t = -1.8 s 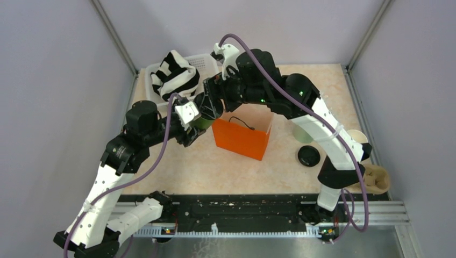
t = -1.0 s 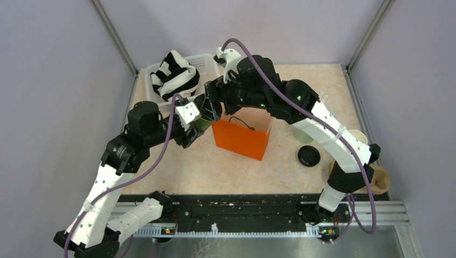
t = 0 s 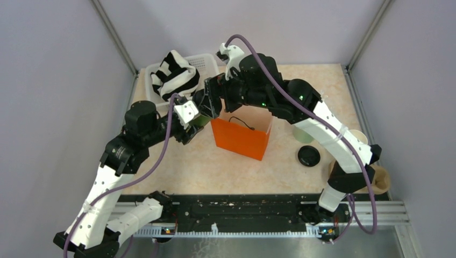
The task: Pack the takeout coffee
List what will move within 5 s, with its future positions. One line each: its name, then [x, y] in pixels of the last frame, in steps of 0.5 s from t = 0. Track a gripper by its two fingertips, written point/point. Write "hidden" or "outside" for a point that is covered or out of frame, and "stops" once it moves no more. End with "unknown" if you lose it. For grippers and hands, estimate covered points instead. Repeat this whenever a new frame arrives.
green coffee cup with black lid: [204, 108] [204, 108] [206, 110] [206, 111] [206, 111] [206, 111] [207, 112] [207, 112] [207, 113] [210, 112] [229, 106]
robot's left gripper: [193, 111]/[203, 127] [192, 111]/[202, 126] [192, 112]/[202, 128] [191, 114]/[201, 129] [192, 112]/[202, 128] [193, 112]/[202, 128] [193, 113]/[202, 129] [194, 113]/[203, 129] [193, 114]/[202, 130] [191, 110]/[205, 132] [183, 105]/[203, 108]
robot's right gripper: [199, 107]/[219, 96] [199, 105]/[215, 95] [201, 109]/[218, 97] [202, 119]/[219, 104] [202, 118]/[220, 103] [203, 112]/[221, 97] [202, 111]/[219, 96] [203, 109]/[217, 97] [203, 110]/[216, 98] [207, 109]/[221, 99] [236, 92]/[253, 79]

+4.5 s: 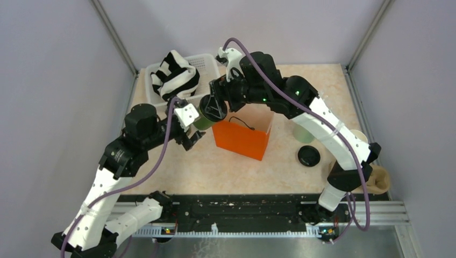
green coffee cup with black lid: [210, 112] [228, 106] [247, 100] [259, 98] [256, 107] [250, 116] hidden hidden hidden hidden hidden
robot's left gripper: [191, 110]/[205, 132] [184, 104]/[204, 107] [211, 100]/[227, 99] [214, 100]/[224, 101] [220, 98]/[221, 98] [223, 99]/[223, 99] [222, 97]/[222, 97] [216, 104]/[216, 104] [214, 111]/[214, 111] [214, 115]/[214, 115] [215, 121]/[215, 121]
robot's right gripper: [207, 109]/[222, 99] [237, 91]/[253, 79] [259, 94]/[276, 77] [259, 104]/[273, 86] [255, 113]/[267, 95] [252, 120]/[262, 100] [241, 131]/[247, 111] [238, 140]/[243, 120] [238, 144]/[241, 125] [239, 148]/[239, 130] [244, 147]/[243, 130]

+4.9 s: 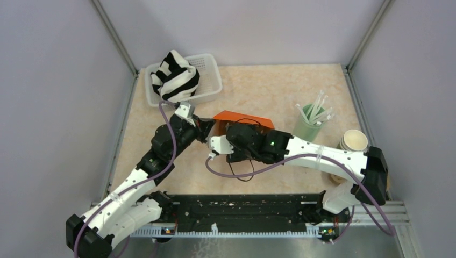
robot's left gripper: [215, 120]/[215, 120] [216, 126]/[216, 126] [217, 127]/[217, 127] [217, 129]/[217, 129] [217, 130]/[217, 130] [218, 132]/[218, 132] [218, 133]/[218, 133] [217, 133]/[217, 133] [218, 134]/[218, 134] [217, 125]/[217, 125] [213, 119]/[213, 119]
robot's right gripper: [243, 146]/[242, 128] [246, 147]/[245, 129] [253, 151]/[252, 133] [255, 149]/[254, 132] [258, 147]/[259, 131] [257, 139]/[260, 123] [254, 137]/[257, 121] [252, 138]/[254, 123] [251, 142]/[254, 126] [246, 142]/[249, 126] [233, 148]/[234, 133]

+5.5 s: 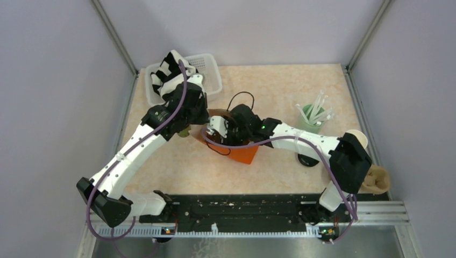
orange paper bag: [232, 135] [234, 135] [238, 138] [242, 139] [244, 136] [244, 133] [244, 130] [243, 127] stops
robot's left gripper: [208, 115]/[208, 115] [207, 114]/[207, 114] [213, 115]/[213, 115] [215, 115]/[215, 115] [216, 115]/[216, 115] [215, 115]/[215, 115] [212, 115]/[212, 115] [215, 123]/[215, 123] [218, 126]/[218, 126] [221, 128]/[221, 128] [225, 129]/[225, 129]
robot's right gripper: [226, 149]/[228, 133] [223, 147]/[226, 131] [231, 148]/[235, 132] [241, 144]/[245, 131] [245, 144]/[249, 131] [250, 141]/[254, 131] [243, 144]/[253, 130] [245, 142]/[258, 132] [241, 134]/[260, 130] [246, 125]/[268, 125] [245, 122]/[265, 121]

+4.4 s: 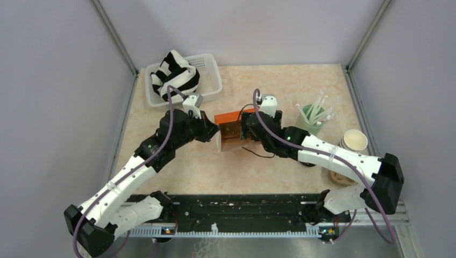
robot's left gripper: [220, 127]/[220, 127] [225, 129]/[225, 129] [220, 122]/[220, 122] [217, 119]/[217, 119] stops
robot's right gripper: [244, 127]/[266, 126] [245, 122]/[266, 123] [245, 131]/[264, 127] [257, 140]/[274, 131] [278, 132]/[284, 122] [251, 135]/[250, 126] [242, 135]/[241, 125] [248, 139]/[246, 120] [249, 135]/[248, 116] [251, 129]/[250, 116] [252, 124]/[253, 120]

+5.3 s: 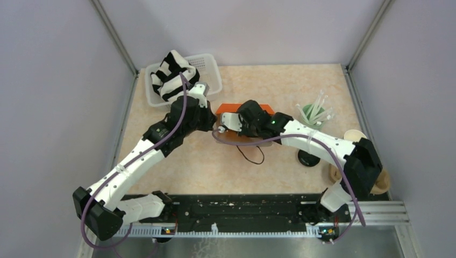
green coffee cup with black lid: hidden hidden [250, 135] [279, 152] [263, 170] [248, 179] stops
orange paper bag: [244, 125] [244, 123] [244, 121] [242, 120] [241, 120] [242, 119] [243, 118] [243, 117] [239, 115] [234, 113] [233, 109]
cardboard cup carrier: hidden hidden [244, 120] [244, 119] [244, 121] [244, 121] [244, 121] [244, 120] [238, 120] [232, 120] hidden
robot's left gripper: [216, 118]/[216, 118] [217, 118]/[217, 118] [216, 115]/[216, 115] [214, 108]/[214, 108] [214, 104]/[214, 104] [215, 104]/[215, 104] [217, 105]/[217, 105] [219, 104]/[219, 104] [207, 99]/[221, 101] [192, 110]/[214, 107] [202, 110]/[219, 107]
robot's right gripper: [251, 126]/[252, 121] [242, 125]/[244, 121] [255, 124]/[258, 121] [293, 147]/[296, 145] [267, 167]/[270, 167] [256, 174]/[258, 175] [257, 164]/[269, 163] [255, 109]/[277, 96] [252, 104]/[254, 99] [250, 105]/[251, 105] [254, 112]/[254, 112]

